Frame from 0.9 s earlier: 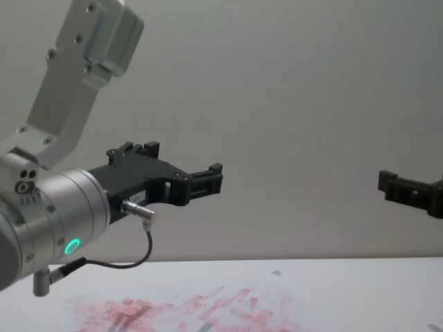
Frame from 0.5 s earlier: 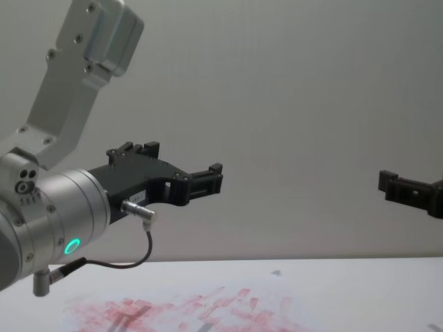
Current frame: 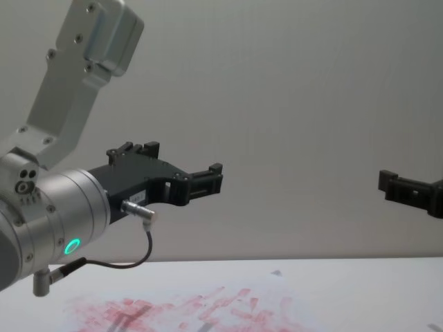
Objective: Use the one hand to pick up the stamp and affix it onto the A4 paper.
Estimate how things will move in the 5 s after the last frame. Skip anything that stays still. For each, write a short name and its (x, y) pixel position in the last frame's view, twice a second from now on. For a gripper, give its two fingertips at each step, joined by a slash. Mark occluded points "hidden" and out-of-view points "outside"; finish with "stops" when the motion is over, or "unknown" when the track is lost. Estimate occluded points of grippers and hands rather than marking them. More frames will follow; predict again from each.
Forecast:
wooden stamp: hidden hidden hidden hidden hidden hidden hidden hidden (418, 273) (374, 282) (313, 291)
right gripper: (383, 180)/(442, 164) outside outside outside outside outside outside outside (400, 266)/(423, 260) (356, 275)/(378, 270) (296, 285)/(317, 280)

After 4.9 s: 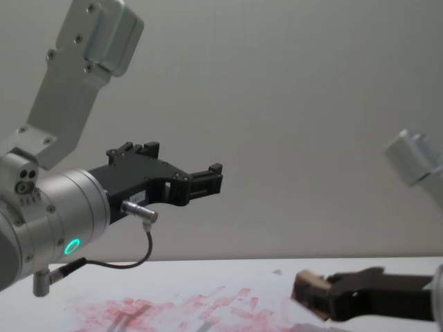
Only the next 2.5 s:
wooden stamp: (314, 295) (306, 278) (298, 261) (308, 242) (376, 224) hidden
white paper with red marks: (190, 316) (183, 315) (177, 314) (172, 314) stops
right gripper: (298, 288)/(318, 283) (290, 271)/(311, 266) (282, 254)/(304, 249) (293, 236)/(314, 231) (359, 218)/(381, 214) outside

